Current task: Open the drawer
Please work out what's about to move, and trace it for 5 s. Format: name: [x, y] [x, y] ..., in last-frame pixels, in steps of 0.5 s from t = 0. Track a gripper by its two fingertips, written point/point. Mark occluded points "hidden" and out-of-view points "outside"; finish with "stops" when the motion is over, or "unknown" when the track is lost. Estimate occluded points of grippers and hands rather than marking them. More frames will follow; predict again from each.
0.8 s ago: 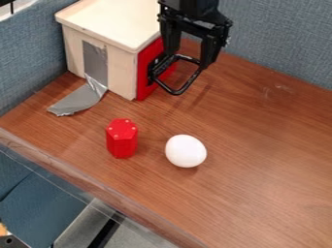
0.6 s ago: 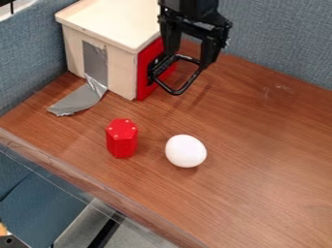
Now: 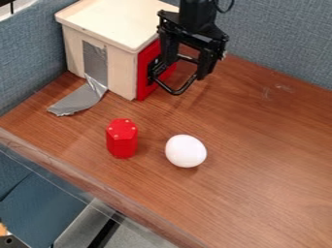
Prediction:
wooden drawer with red front: [143, 56] [143, 56] [143, 56] [143, 56] [143, 56] [143, 56] [143, 56] [143, 56] [144, 57] [156, 62] [164, 66]
black robot gripper: [168, 66]/[200, 80] [185, 79]/[217, 100] [195, 83]/[224, 103] [199, 79]/[229, 98] [196, 77]/[225, 96] [191, 78]/[219, 95] [187, 80]/[210, 94] [185, 86]/[195, 92] [186, 88]/[194, 93] [201, 94]/[209, 98] [213, 97]/[222, 101]

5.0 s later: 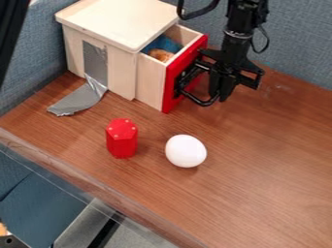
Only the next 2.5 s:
wooden drawer with red front: [164, 66] [173, 70] [179, 73] [183, 74] [187, 76] [190, 77]
black robot gripper: [213, 97]/[222, 101] [225, 100]/[234, 104] [234, 104]/[244, 108] [239, 105]/[249, 109] [245, 104]/[255, 108] [248, 103]/[260, 106]

